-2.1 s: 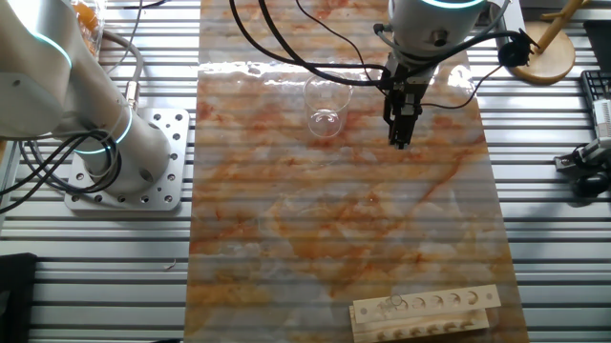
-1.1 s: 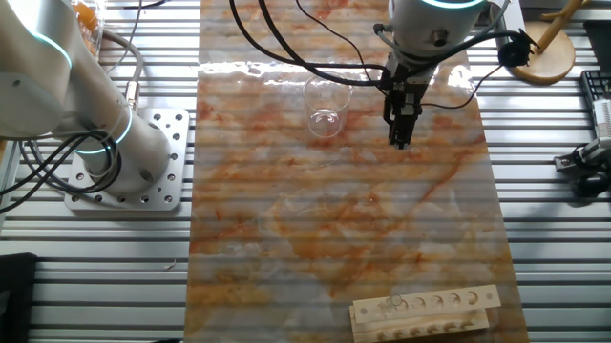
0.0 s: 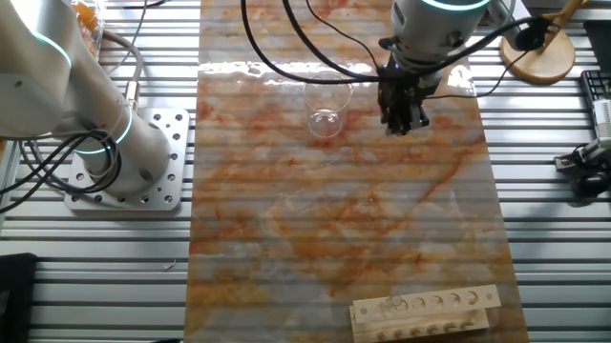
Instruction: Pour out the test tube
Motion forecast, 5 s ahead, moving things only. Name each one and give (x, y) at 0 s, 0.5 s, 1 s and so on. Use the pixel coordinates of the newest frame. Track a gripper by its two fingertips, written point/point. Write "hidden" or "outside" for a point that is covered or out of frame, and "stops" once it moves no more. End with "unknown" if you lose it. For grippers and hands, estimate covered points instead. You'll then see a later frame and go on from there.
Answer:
gripper: (386, 120)/(392, 134) (386, 129)/(386, 129) (387, 130)/(387, 130) (388, 136)/(388, 136) (387, 152)/(387, 152) (388, 166)/(388, 166) (400, 183)/(400, 183) (405, 190)/(405, 190) stops

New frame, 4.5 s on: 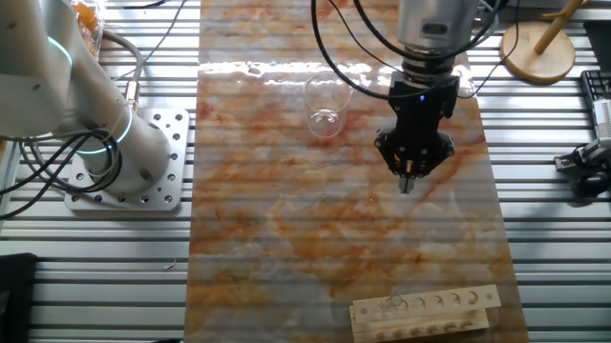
gripper: (407, 190)/(407, 190) (406, 191)/(406, 191) (406, 207)/(406, 207) (411, 242)/(411, 242) (439, 252)/(439, 252) (425, 262)/(434, 262) (414, 268)/(425, 270) (400, 270)/(412, 274) (395, 270)/(406, 276) (386, 271)/(397, 278) (388, 272)/(398, 279)

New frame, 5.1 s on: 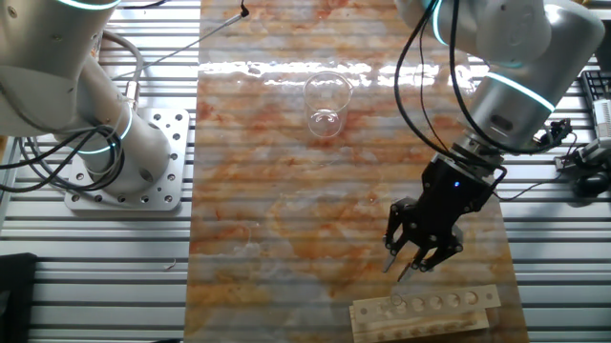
gripper: (390, 272)/(400, 279) (386, 272)/(405, 283) (381, 272)/(403, 284) (382, 271)/(404, 283) (380, 272)/(402, 283) (381, 273)/(403, 284) (382, 281)/(405, 292) (383, 282)/(406, 293) (382, 280)/(404, 291) (381, 274)/(402, 286) (384, 262)/(403, 275)

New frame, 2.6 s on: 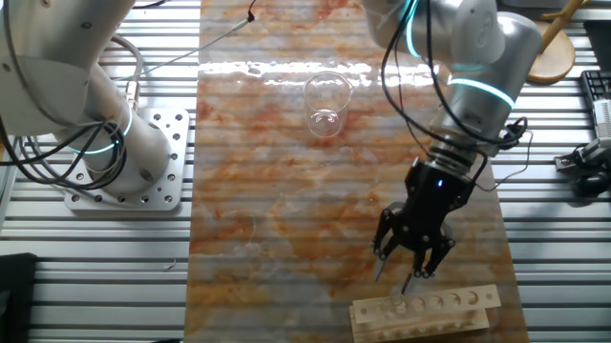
gripper: (380, 276)/(403, 288) (383, 281)/(406, 292) (383, 282)/(406, 293) (382, 280)/(404, 291) (381, 272)/(401, 284) (385, 258)/(404, 272) (403, 237)/(417, 253) (432, 216)/(442, 233) (459, 202)/(466, 221) (479, 194)/(483, 214) (487, 191)/(490, 211)

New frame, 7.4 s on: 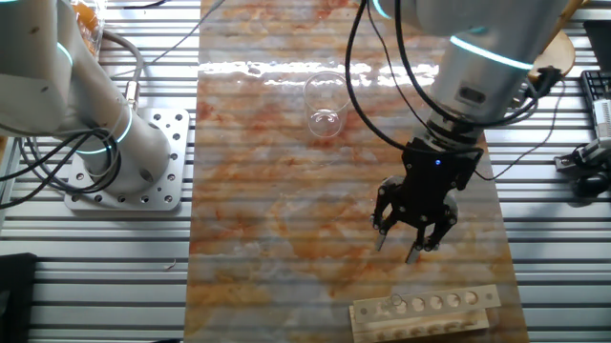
gripper: (382, 249)/(405, 259) (386, 254)/(411, 260) (390, 260)/(414, 264) (387, 269)/(411, 270) (383, 280)/(408, 281) (384, 281)/(408, 285) (382, 283)/(407, 287) (382, 283)/(406, 288) (377, 288)/(401, 292) stops

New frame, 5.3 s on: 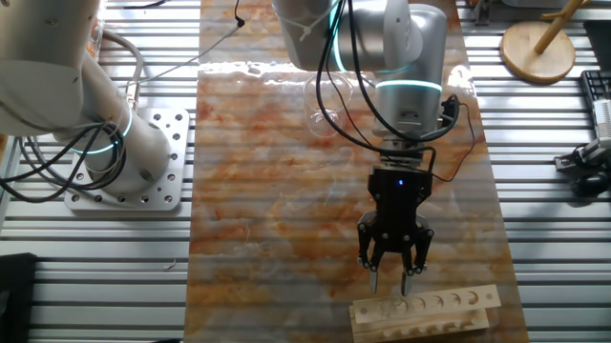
gripper: (378, 290)/(403, 293) (377, 291)/(402, 293) (377, 290)/(401, 293) (377, 290)/(401, 293) (376, 295)/(401, 298) (376, 299)/(400, 302) (376, 302)/(400, 304) (375, 305)/(399, 307) (375, 306)/(399, 308) (381, 307)/(393, 308) (380, 308)/(392, 309)

